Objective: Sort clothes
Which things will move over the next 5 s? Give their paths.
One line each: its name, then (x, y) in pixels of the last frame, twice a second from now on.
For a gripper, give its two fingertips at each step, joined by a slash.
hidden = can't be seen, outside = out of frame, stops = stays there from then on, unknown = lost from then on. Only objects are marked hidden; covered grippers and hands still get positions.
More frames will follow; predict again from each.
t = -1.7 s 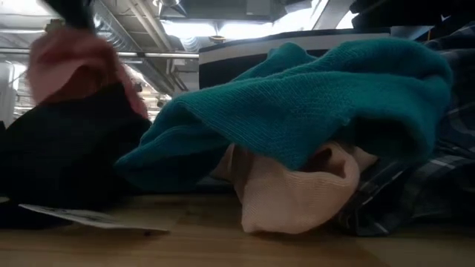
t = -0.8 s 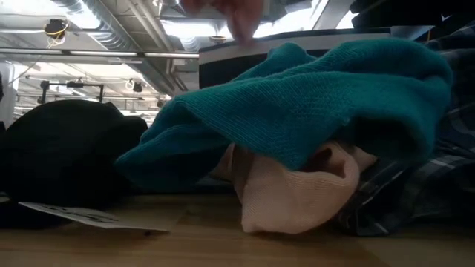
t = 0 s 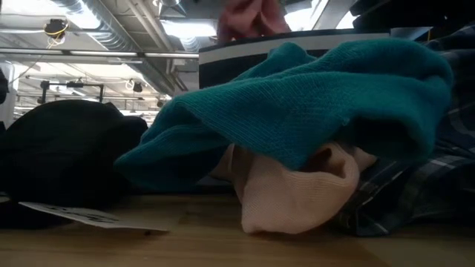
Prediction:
pale pink sock: hidden hidden hidden hidden hidden hidden hidden hidden (33, 63) (78, 52) (229, 41)
black pants with label: (65, 159) (65, 159) (65, 159) (65, 159) (65, 159) (65, 159) (65, 159) (65, 159) (74, 151) (73, 151) (63, 157)
left gripper: outside outside outside outside (68, 59)/(90, 38) (39, 113)/(70, 93) (31, 152)/(65, 136) (27, 153)/(42, 147) (22, 51)/(32, 47) outside outside

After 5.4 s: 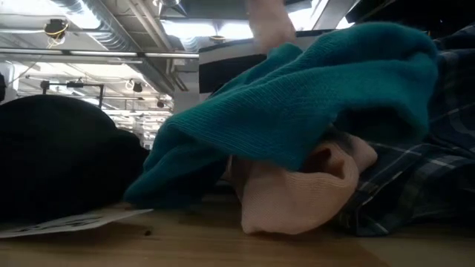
pale pink sock: (272, 22) (232, 16) hidden hidden hidden hidden hidden hidden hidden hidden hidden
teal sock with tag: (275, 78) (275, 78) (275, 78) (275, 78) (275, 78) (268, 79) (181, 98) (170, 136) (174, 145) stops
teal sock: (290, 113) (290, 113) (290, 113) (290, 113) (290, 113) (289, 113) (288, 113) (287, 113) (287, 113) (283, 113) (280, 113)
right gripper: outside outside outside (341, 13)/(355, 24) outside (260, 50)/(272, 46) (202, 20)/(216, 36) (216, 25)/(240, 36) (208, 72)/(228, 90) (209, 109)/(228, 129) (220, 133)/(233, 143)

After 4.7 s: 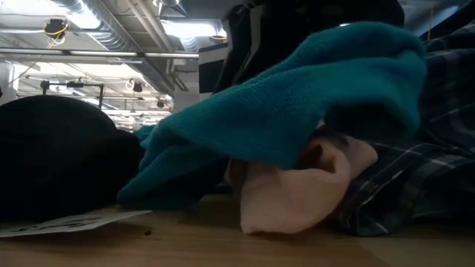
pale pink sock: (290, 178) (289, 178) (234, 70) (270, 47) (311, 25) (300, 12) (293, 16) hidden hidden hidden hidden
teal sock: (281, 113) (279, 113) (258, 174) (279, 183) (291, 189) stops
right gripper: (212, 122)/(230, 141) (226, 139)/(235, 144) outside outside outside outside outside outside outside (207, 30)/(222, 33) (178, 82)/(191, 87)

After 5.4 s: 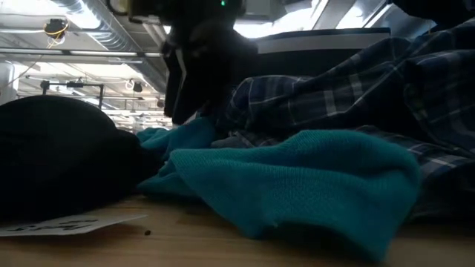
teal sock with tag: (174, 145) (175, 148) (177, 148) (195, 89) (213, 30) (256, 9) (275, 21) (284, 29) hidden hidden hidden
right gripper: (167, 116)/(178, 124) (175, 145)/(187, 154) (182, 148)/(188, 152) outside outside outside outside (284, 18)/(292, 15) (279, 21)/(287, 24) outside (196, 22)/(206, 27)

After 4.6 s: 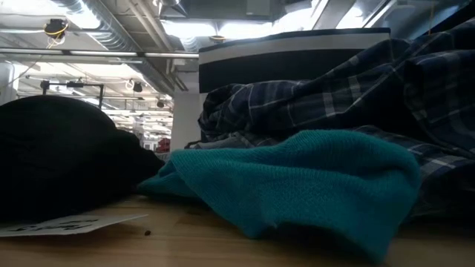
teal sock: (291, 189) (291, 189) (291, 189) (291, 189) (300, 194) (290, 193) (240, 116) (234, 7) hidden (275, 21) hidden
right gripper: outside (196, 22)/(206, 27) (189, 60)/(198, 65) (155, 82)/(182, 97) (178, 152)/(192, 173) (200, 191)/(206, 205) (198, 92)/(207, 98) outside outside (270, 6)/(278, 6) (267, 16)/(275, 20)

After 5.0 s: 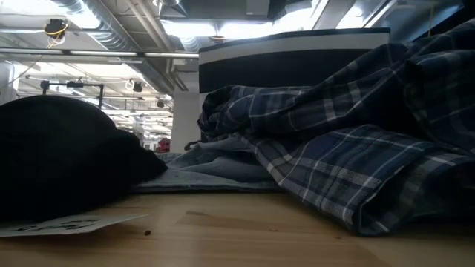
black pants with label: (63, 157) (63, 157) (63, 157) (64, 159) (65, 161) (69, 168) (76, 166) (87, 130) (100, 84) (150, 48) (209, 15)
right gripper: (267, 16)/(275, 20) outside outside outside (70, 133)/(91, 150) (84, 159)/(103, 172) (104, 166)/(113, 172) (116, 105)/(126, 110) outside outside outside

